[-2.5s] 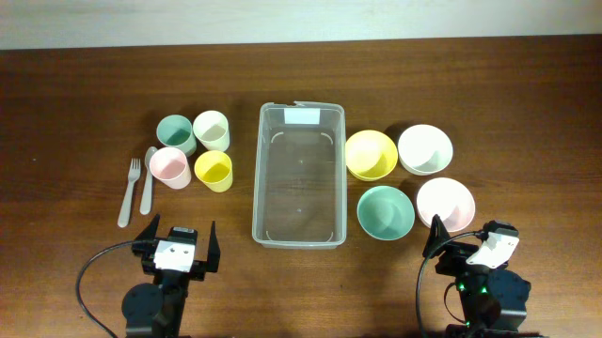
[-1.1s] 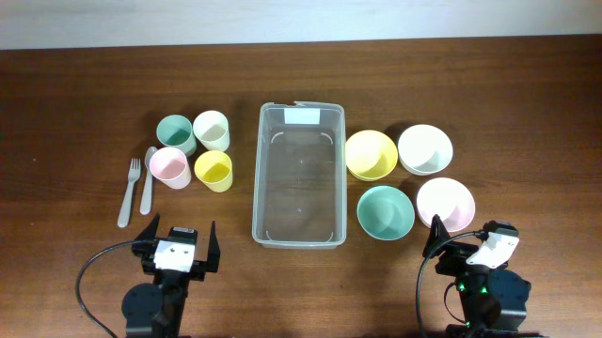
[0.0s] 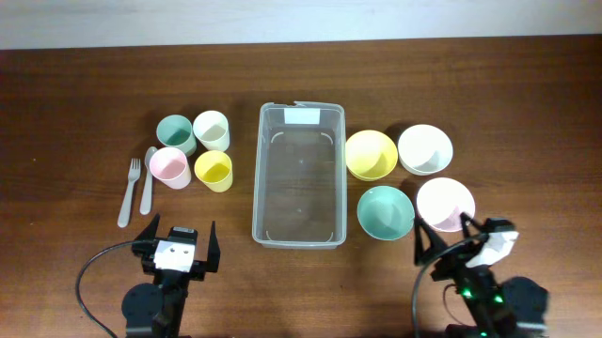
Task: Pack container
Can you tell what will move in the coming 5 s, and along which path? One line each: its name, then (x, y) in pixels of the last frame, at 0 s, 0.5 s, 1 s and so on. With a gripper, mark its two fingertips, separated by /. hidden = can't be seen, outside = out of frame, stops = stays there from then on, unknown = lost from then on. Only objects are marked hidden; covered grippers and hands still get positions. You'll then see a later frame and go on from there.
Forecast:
pink bowl: (445, 205) (445, 205) (445, 205) (445, 205) (438, 199) (407, 170) (377, 141) (315, 135) (298, 141) (297, 146) (297, 146)
robot's right gripper: (420, 216)/(460, 213) (454, 160)/(503, 178) (480, 180)/(519, 208) (455, 212)/(477, 228) (461, 222)/(462, 223) (474, 210)/(474, 210) (407, 148)/(407, 148) (320, 139)/(320, 139) (309, 133)/(320, 135) (339, 123)/(352, 126) (449, 125)/(464, 132)

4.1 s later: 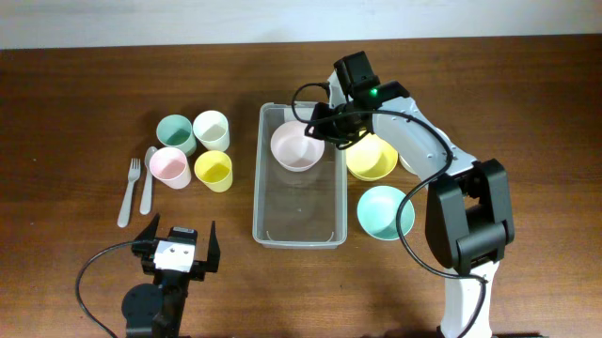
white bowl: (425, 149) (425, 149) (425, 149) (425, 149) (422, 149) (433, 135) (395, 118) (310, 128) (300, 135) (300, 143) (300, 143)
robot's right gripper: (305, 132)/(316, 134) (371, 114)/(387, 118) (454, 136)/(469, 143) (438, 164)/(450, 169) (436, 163)/(438, 165) (457, 166)/(457, 166) (400, 120)/(400, 120) (327, 133)/(327, 133) (311, 134)/(328, 135) (384, 100)/(395, 102) (315, 126)/(330, 124)

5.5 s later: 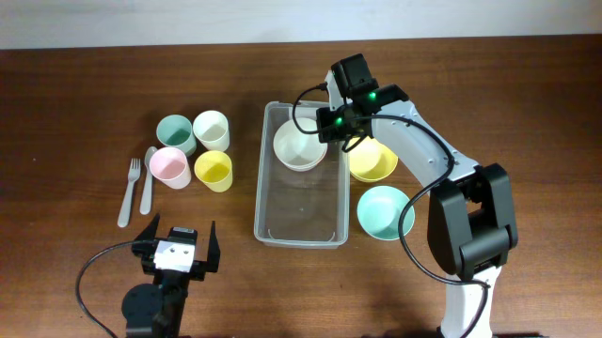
yellow bowl: (372, 157) (375, 157) (379, 157) (382, 156) (390, 155) (398, 153) (399, 153) (399, 153) (386, 140) (368, 120) (317, 119)
robot's right gripper: (323, 130)/(323, 130) (335, 126)/(355, 125) (407, 134)/(427, 138) (393, 159)/(401, 162) (421, 159)/(421, 159) (381, 102)/(381, 102) (418, 117)/(430, 120) (418, 155)/(430, 160) (413, 159)/(413, 159) (401, 137)/(401, 137) (315, 126)/(315, 126)

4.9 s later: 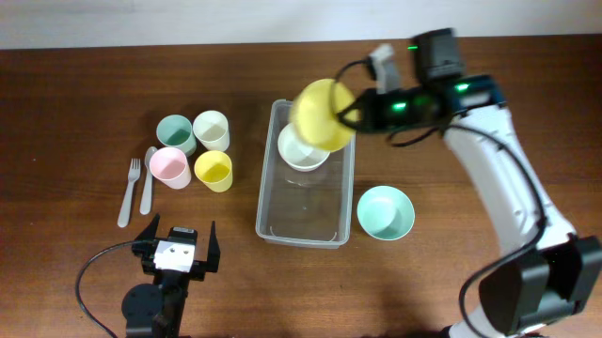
yellow bowl: (324, 115) (299, 131) (305, 143) stops
green bowl: (386, 213) (386, 213) (386, 213) (386, 213) (386, 213) (384, 208) (380, 196) (403, 128) (310, 140) (311, 125) (305, 142)
robot's right gripper: (338, 117)/(338, 117) (319, 132)/(319, 132) (310, 126)/(329, 126) (404, 137)/(431, 141) (400, 213)/(422, 218) (391, 221)/(402, 225) (399, 207)/(399, 207) (412, 133)/(412, 133) (331, 145)/(331, 145) (333, 129)/(333, 129) (317, 130)/(335, 133)

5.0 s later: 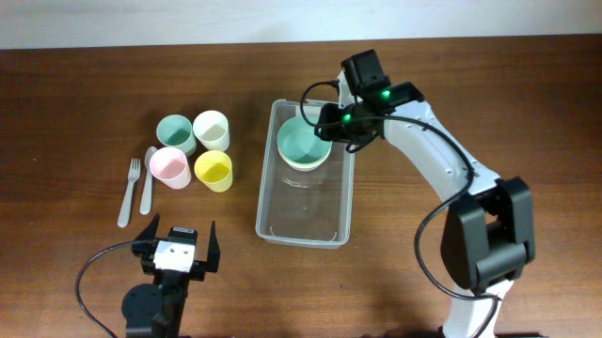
green cup: (177, 135) (177, 135) (177, 135) (177, 135) (177, 135) (177, 135) (173, 130) (169, 124) (178, 95) (284, 154) (329, 197)
robot's left gripper: (160, 215)/(211, 222) (160, 215)/(211, 222) (172, 208)/(222, 221) (139, 144)/(195, 148) (133, 88)/(177, 84) (135, 134)/(174, 124) (145, 137)/(171, 129) (160, 138)/(160, 138) (167, 93)/(167, 93) (285, 150)/(285, 150) (316, 189)/(317, 189)
robot's right gripper: (317, 130)/(335, 133) (466, 105)/(494, 118) (467, 105)/(513, 127) stops

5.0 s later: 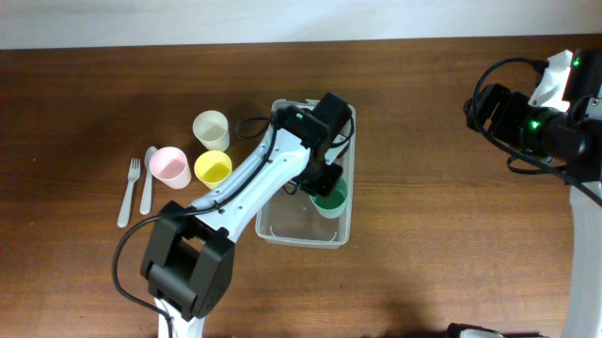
white cup: (212, 131) (212, 131) (212, 131) (212, 131) (212, 128) (229, 126) (271, 132) (305, 156) (334, 192) stops
robot's left gripper: (316, 189)/(317, 189) (319, 188)/(320, 188) (284, 147)/(315, 161) (173, 97)/(215, 98) (189, 125)/(210, 124) (200, 125)/(200, 125) (219, 100)/(219, 100) (323, 171)/(323, 171) (308, 168)/(330, 183) (180, 132)/(212, 133) (134, 180)/(162, 166)

